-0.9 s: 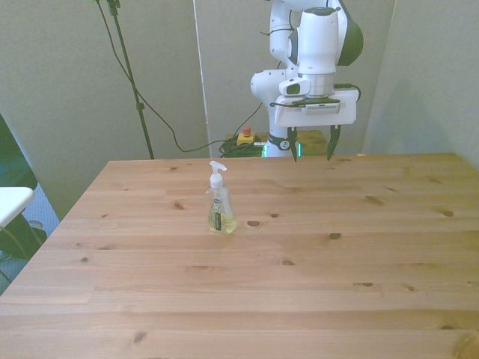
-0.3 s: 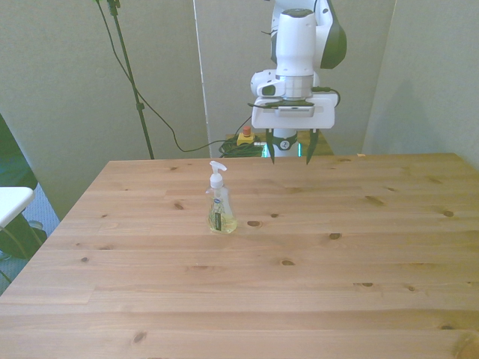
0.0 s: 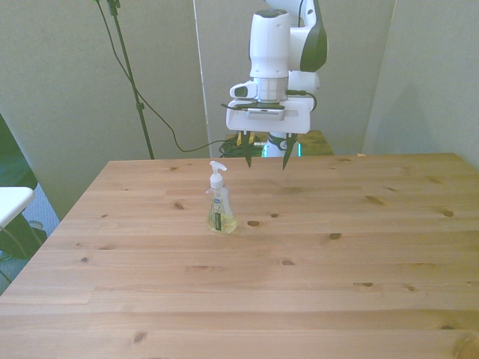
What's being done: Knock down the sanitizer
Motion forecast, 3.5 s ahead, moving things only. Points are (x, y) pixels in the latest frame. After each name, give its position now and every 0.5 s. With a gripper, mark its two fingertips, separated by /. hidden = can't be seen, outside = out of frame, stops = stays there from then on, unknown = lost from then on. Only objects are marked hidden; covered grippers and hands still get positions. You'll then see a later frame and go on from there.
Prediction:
clear sanitizer pump bottle: (220, 204) (220, 204) (220, 204) (220, 204) (203, 233) (194, 262) stops
robot gripper: (250, 168)/(284, 170) (239, 178)/(266, 181) (235, 190)/(250, 192) (232, 199)/(235, 200) (207, 209)/(209, 209) (207, 212)/(209, 212) (218, 194)/(231, 196) (230, 177)/(257, 179)

